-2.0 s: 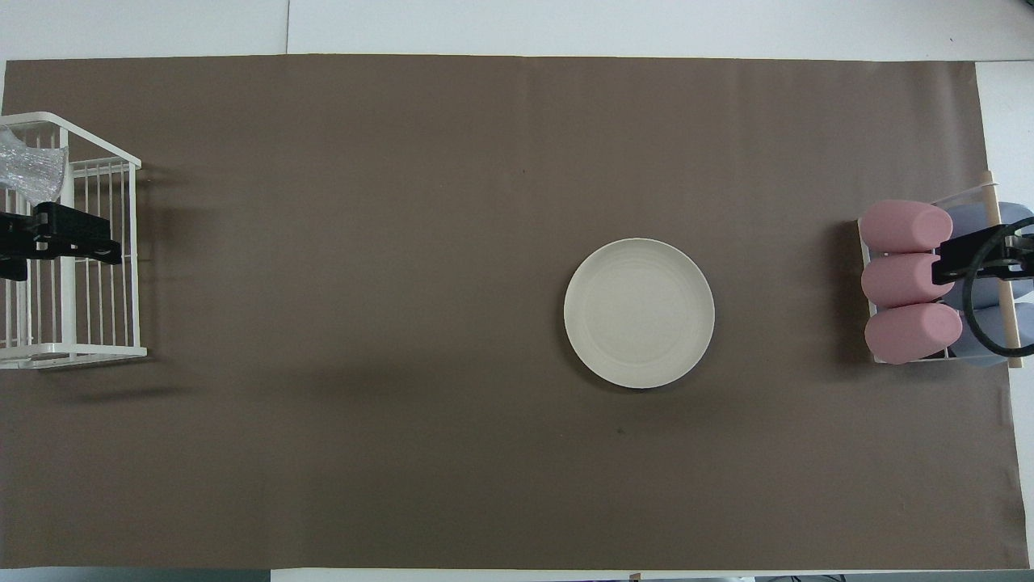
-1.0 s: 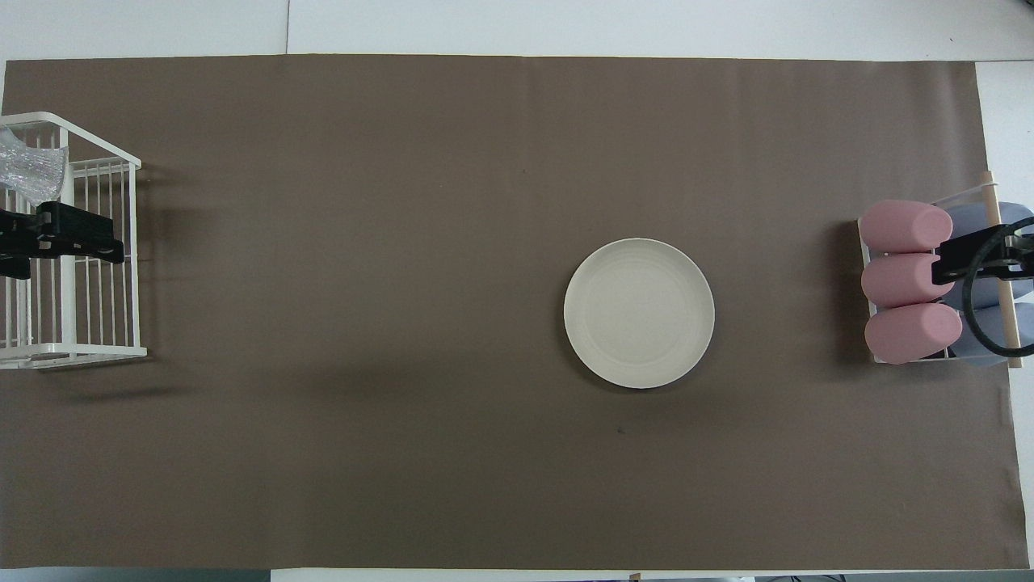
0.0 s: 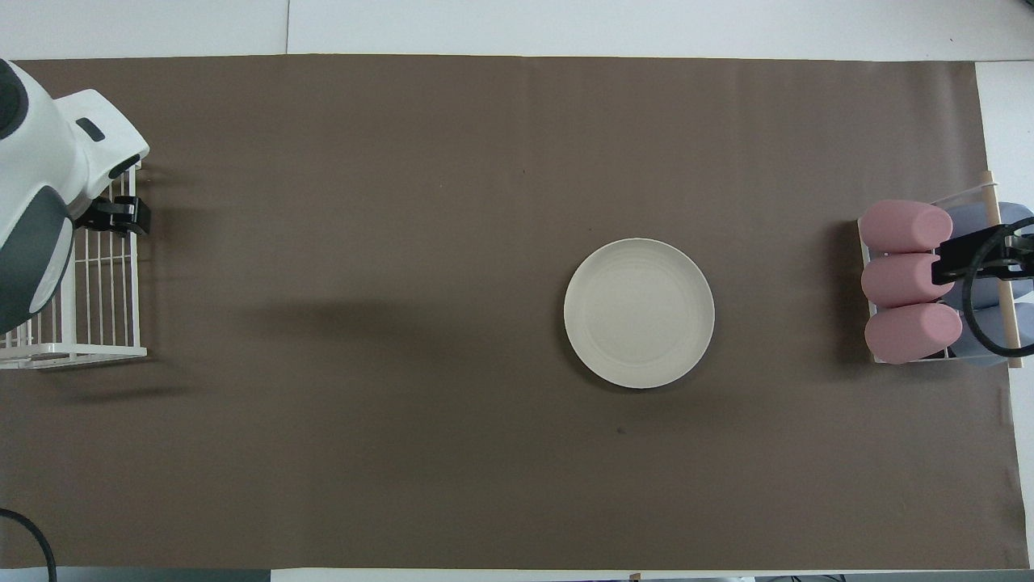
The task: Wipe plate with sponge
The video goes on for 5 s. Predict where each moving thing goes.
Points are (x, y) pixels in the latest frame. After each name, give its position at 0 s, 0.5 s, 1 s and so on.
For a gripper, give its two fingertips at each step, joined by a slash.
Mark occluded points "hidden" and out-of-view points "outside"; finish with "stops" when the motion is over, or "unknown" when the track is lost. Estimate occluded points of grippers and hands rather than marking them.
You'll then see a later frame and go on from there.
silver mesh sponge: hidden hidden hidden hidden hidden hidden hidden hidden (66, 220) (106, 225) (266, 228)
robot's left gripper: (116, 221)/(18, 208) (100, 204)/(7, 178) (80, 193)/outside (81, 187)/outside (44, 177)/(17, 168) (32, 172)/(29, 171) (16, 157)/(13, 156) outside (12, 184)/(8, 183) (140, 216)/(137, 217) (230, 215)/(229, 217)

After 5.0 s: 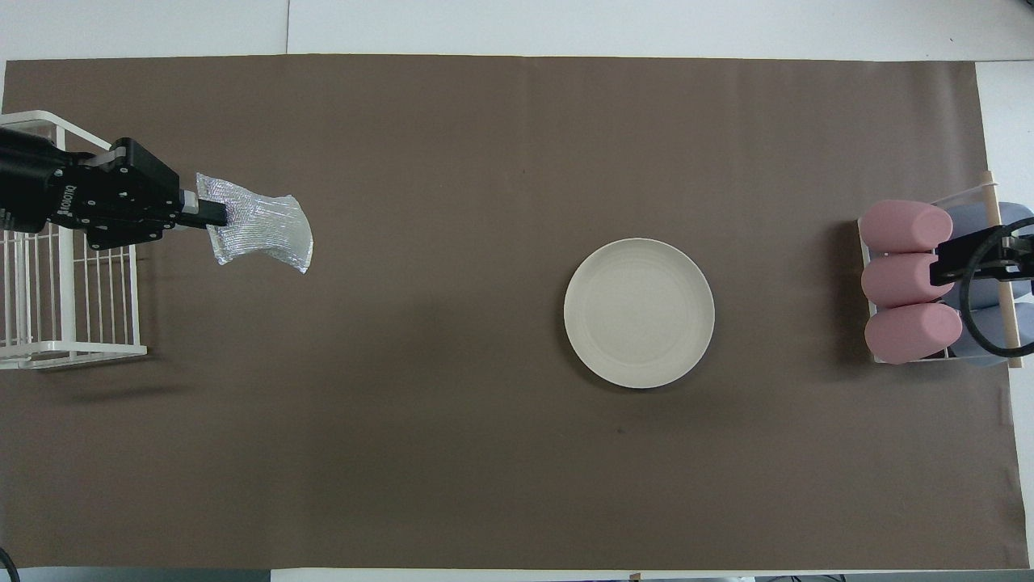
silver mesh sponge: (255, 225) (368, 257) (432, 298) (455, 320) (466, 324) (464, 322) (459, 319) (454, 317) (454, 317) (453, 317) (488, 303)
robot's left gripper: (222, 214)/(220, 216) (331, 249)/(330, 251) (396, 294)/(396, 295) (422, 321)/(422, 322) (430, 322)/(430, 323) (427, 319)/(427, 320) (424, 318)/(424, 318) (419, 314)/(419, 314) (418, 314)/(418, 314) (420, 315)/(420, 315) (409, 305)/(409, 319)
robot's right gripper: (1032, 282)/(938, 274) (985, 284)/(898, 257) (801, 286)/(751, 208) (602, 285)/(595, 201) (471, 318)/(462, 239) (473, 336)/(459, 259) (480, 341)/(464, 265) (481, 349)/(465, 273) (472, 347)/(459, 290) (466, 323)/(463, 312) (488, 309)/(486, 301)

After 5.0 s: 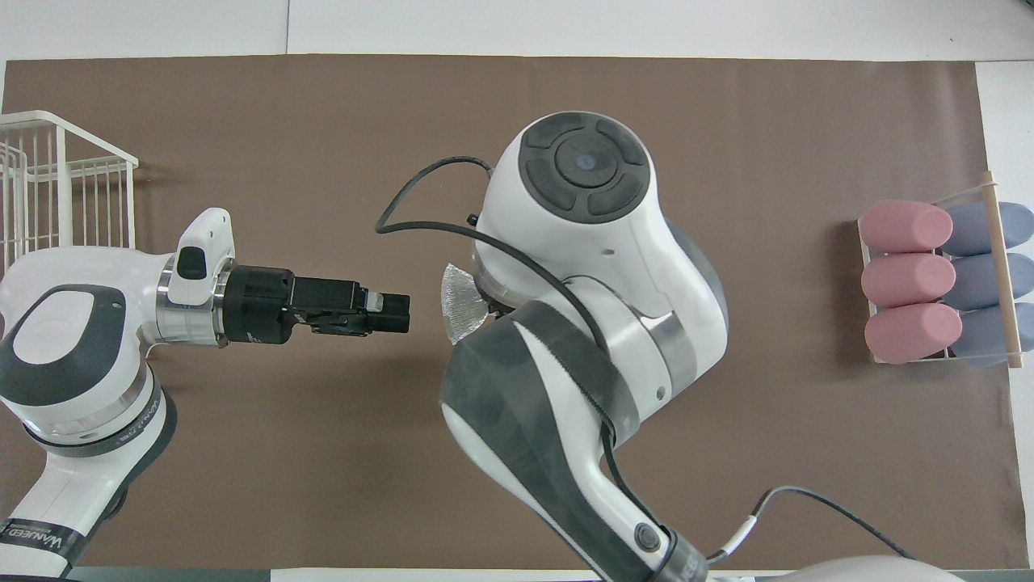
silver mesh sponge: (489, 302) (599, 279) (613, 298) (631, 313) (647, 313) (596, 320) (603, 318) (664, 307) (635, 309) (624, 309) (610, 310)
robot's left gripper: (408, 305)/(408, 319) (379, 277)/(368, 301) (314, 265)/(269, 287) (203, 276)/(131, 285) (165, 276)/(84, 281) (163, 275)/(81, 280) (163, 273)/(80, 281) (167, 271)/(86, 282) (169, 270)/(88, 282) (192, 267)/(119, 284) (226, 254)/(176, 285)
robot's right gripper: (492, 307)/(490, 299) (601, 285)/(601, 278) (609, 309)/(608, 303) (642, 315)/(641, 310) (667, 311)/(665, 305) (602, 320)/(601, 314) (610, 315)/(609, 309) (676, 306)/(674, 300) (645, 308)/(643, 302) (594, 317)/(594, 311) (621, 312)/(619, 305)

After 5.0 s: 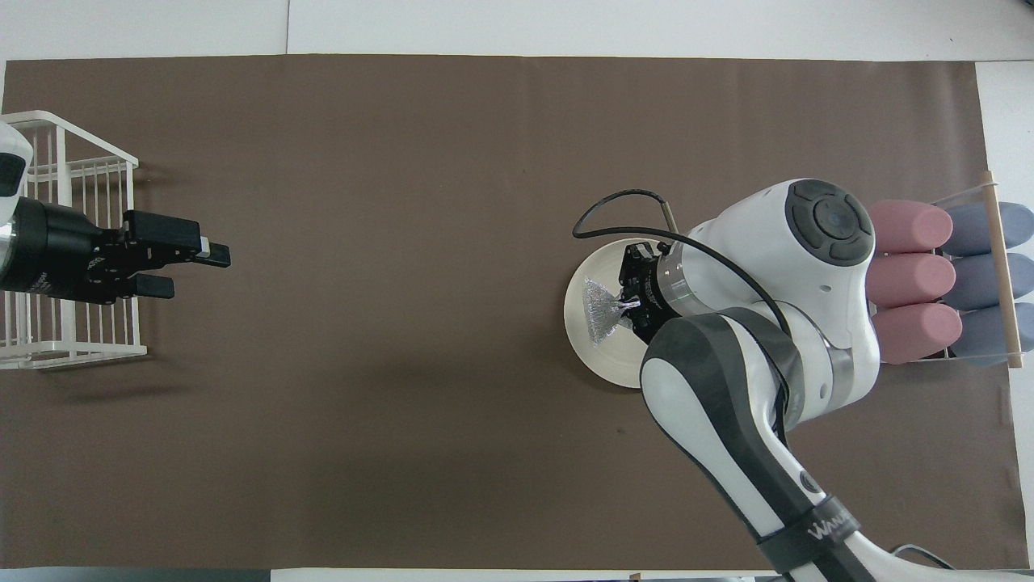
silver mesh sponge: (614, 307) (570, 336) (570, 347) (576, 342) (578, 339) (578, 339) (578, 339) (562, 335) (497, 320) (351, 307) (236, 306)
robot's left gripper: (221, 255)/(167, 284) (301, 243)/(279, 279) (416, 251)/(403, 282) (499, 277)/(482, 307) (553, 300)/(529, 326) (552, 311)/(548, 316) (551, 313)/(549, 314) (547, 308)/(546, 310) (458, 276)/(456, 277) (317, 276)/(314, 277) (176, 259)/(171, 259)
robot's right gripper: (621, 312)/(619, 305) (577, 338)/(575, 330) (583, 347)/(580, 339) (590, 338)/(588, 330) (591, 337)/(588, 329) (591, 337)/(588, 329) (592, 341)/(587, 326) (653, 360)/(608, 298) (815, 318)/(735, 274) (993, 276)/(904, 262) (987, 274)/(897, 263)

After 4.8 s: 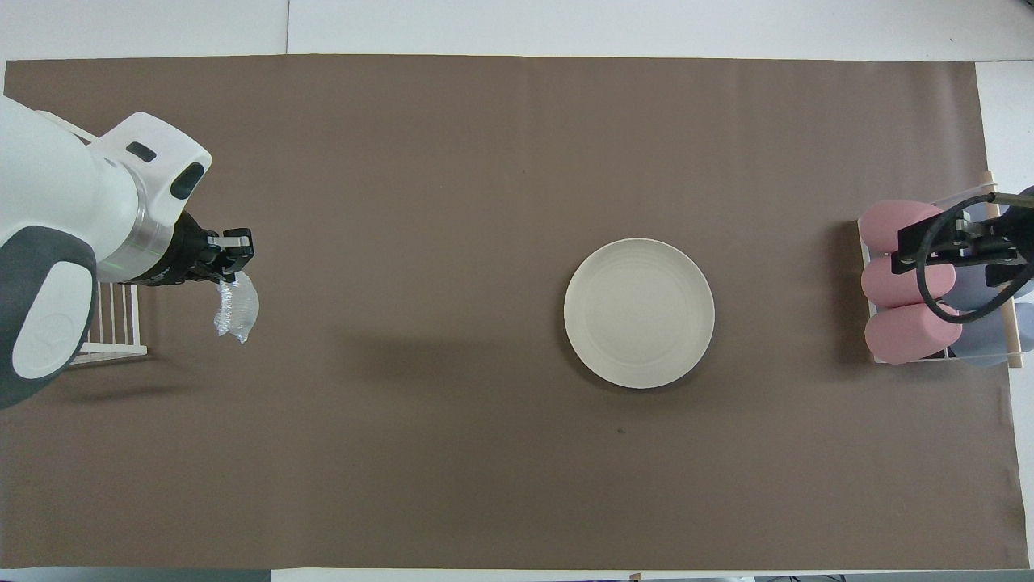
silver mesh sponge: (236, 306) hidden hidden hidden hidden hidden hidden (28, 202) stops
robot's left gripper: (227, 271)/(223, 271) (81, 226)/(76, 226) (2, 171)/outside (28, 175)/(24, 174) (43, 186)/(38, 186) (78, 181)/(13, 179) (123, 170)/(38, 178) (112, 136)/(32, 170) (104, 224)/(13, 248) (138, 251)/(49, 266) (138, 265)/(50, 280)
robot's right gripper: (988, 274)/(898, 262) (996, 262)/(907, 254) (1031, 261)/(938, 259) (1032, 273)/(939, 271) outside/(945, 274) stops

